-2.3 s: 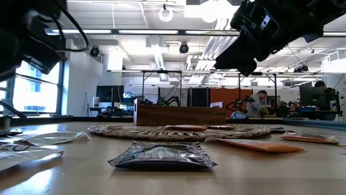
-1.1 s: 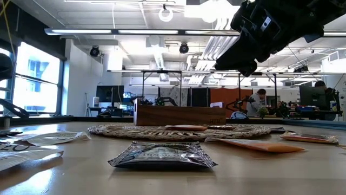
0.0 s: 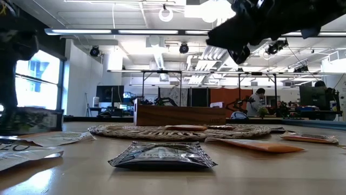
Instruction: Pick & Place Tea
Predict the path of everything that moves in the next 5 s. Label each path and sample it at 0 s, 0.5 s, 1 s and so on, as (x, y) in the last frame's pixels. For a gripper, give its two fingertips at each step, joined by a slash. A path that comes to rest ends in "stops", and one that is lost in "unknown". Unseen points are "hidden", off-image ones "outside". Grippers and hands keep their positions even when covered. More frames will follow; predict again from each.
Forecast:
dark green tea packet: (35, 121) (75, 113) (88, 109) (92, 108) (94, 109) (95, 106) (144, 55) (180, 28) (174, 30) (163, 37) (162, 48)
orange and white tea packet: (186, 128) (186, 128) (186, 128) (186, 128) (187, 128) (192, 128) stops
orange and white tea packet: (56, 139) (50, 140) stops
robot's left gripper: (12, 105)/(12, 105) (64, 92)/(64, 92) (77, 88)/(77, 88) (80, 87)/(80, 87) (84, 85)/(84, 85) (87, 87)/(87, 82) (120, 45)/(122, 38) (141, 18)/(142, 7) (162, 33)/(162, 21) (162, 39)/(162, 37) (160, 44)/(160, 44)
robot's right gripper: (208, 33)/(206, 39) (172, 36)/(171, 42) (110, 62)/(110, 65) (89, 87)/(92, 91) (94, 96)/(95, 98) (97, 106)/(97, 106) (139, 41)/(139, 41) (191, 13)/(191, 14) (166, 24)/(166, 24) (165, 30)/(165, 32) (179, 79)/(180, 82)

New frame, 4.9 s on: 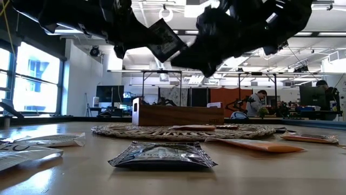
dark green tea packet: (164, 41) (155, 78) (149, 92) (146, 96) (146, 97) (145, 94) (141, 87) (139, 102) (139, 109) stops
wooden tea box: (178, 115) (178, 115) (176, 115) (174, 115) (173, 115) (172, 115) (167, 115) stops
robot's left gripper: (162, 39)/(162, 39) (155, 77)/(155, 77) (146, 95)/(146, 95) (146, 96)/(147, 93) (144, 90)/(144, 90) (139, 93)/(139, 93) (138, 76)/(138, 76) (139, 95)/(139, 95) (141, 96)/(142, 95) (143, 72)/(144, 68) (119, 42)/(119, 36)
robot's right gripper: (171, 62)/(172, 66) (197, 81)/(199, 82) (199, 80)/(200, 81) (199, 80)/(200, 81) (199, 80)/(200, 81) (199, 80)/(200, 81) (199, 80)/(200, 81) (199, 80)/(200, 81) (199, 80)/(200, 81) (199, 80)/(200, 81) (208, 78)/(206, 81)

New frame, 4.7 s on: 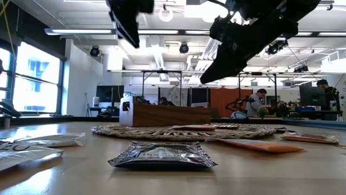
dark foil tea packet: (3, 144) (3, 144) (3, 144) (3, 144) (3, 144) (3, 144) (3, 144) (4, 144) (24, 139) (75, 95) (128, 75)
orange and white tea packet: (49, 140) (49, 140) (49, 140) (49, 140) (49, 140) (49, 140) (50, 139) (54, 138) (77, 135) (85, 133) (86, 132)
robot's left gripper: (138, 48)/(138, 44) (112, 55)/(111, 47) (96, 74)/(93, 64) outside outside (2, 129)/outside (27, 128)/outside (7, 157)/outside outside (58, 97)/(58, 97) (131, 65)/(131, 65)
robot's right gripper: (200, 80)/(201, 82) (195, 65)/(194, 68) (155, 60)/(155, 60) (122, 51)/(122, 54) (129, 64)/(129, 68) (130, 65)/(130, 69) (130, 64)/(129, 68) (131, 68)/(131, 72) (132, 70)/(132, 73) (145, 73)/(145, 74) (215, 86)/(212, 86)

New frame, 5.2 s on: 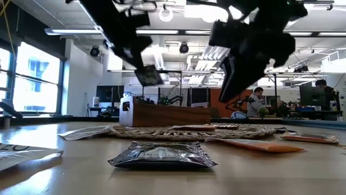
dark foil tea packet: (149, 76) (146, 102) (144, 98) (143, 104) (143, 110) (143, 110) (143, 110) (143, 110) (143, 110) (141, 110) (139, 110)
orange and white tea packet: (193, 128) (193, 128) (193, 128) (193, 128) (193, 128) (193, 128) (193, 128) (193, 128) (196, 128) (200, 128) (189, 121)
orange and white tea packet: (86, 132) (86, 132) (86, 132) (86, 132) (86, 132) (86, 132) (86, 132) (86, 132) (86, 132) (81, 133) (78, 133)
robot's left gripper: (144, 71)/(144, 71) (143, 96)/(143, 96) (141, 88)/(141, 88) (140, 93)/(142, 95) (142, 67)/(146, 66) (107, 25)/(109, 23) (100, 42)/(102, 39) (102, 44)/(105, 41) (102, 44)/(105, 41) (100, 46)/(102, 43) (100, 46)/(102, 43)
robot's right gripper: (222, 102)/(219, 102) (217, 106)/(215, 105) (215, 104)/(212, 103) (212, 100)/(210, 101) (213, 101)/(210, 101) (205, 95)/(201, 93) (195, 83)/(190, 84) (191, 102)/(184, 101) (176, 125)/(171, 122) (185, 134)/(180, 132) (178, 131)/(178, 131)

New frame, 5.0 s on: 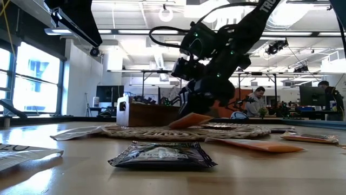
orange and white tea packet: (189, 121) (187, 114) (173, 95) (168, 85) (168, 90) (167, 97) (162, 111) (162, 111) (162, 111) (162, 111) hidden
robot's left gripper: (100, 46)/(102, 43) (99, 46)/(102, 43) (99, 46)/(101, 44) (98, 47)/(100, 44) (99, 46)/(101, 44) (99, 46)/(101, 44) (99, 46)/(101, 44) (99, 46)/(101, 44) (92, 49)/(94, 44) (50, 108)/(56, 107) (51, 130)/(57, 128)
robot's right gripper: (178, 131)/(178, 131) (171, 110)/(171, 110) (159, 87)/(159, 87) (165, 75)/(165, 75) (162, 79)/(162, 79) (162, 85)/(162, 85) (160, 91)/(161, 87) (156, 62)/(156, 60) (147, 54)/(144, 54) (97, 83)/(96, 77) (101, 130)/(99, 120)

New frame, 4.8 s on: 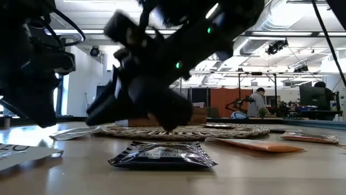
orange and white tea packet: (78, 133) (77, 133) (86, 119) (125, 52) (170, 5) (204, 4) (234, 10) (225, 7) (203, 2) (226, 11) (246, 5)
robot's left gripper: (46, 126)/(51, 125) (54, 135)/(60, 133) (51, 128)/(56, 125) (62, 89)/(62, 82) (118, 38)/(115, 26) (162, 17)/outside outside outside outside outside outside
robot's right gripper: (89, 121)/(89, 112) (101, 132)/(99, 123) (104, 123)/(104, 122) outside outside outside outside outside outside outside outside

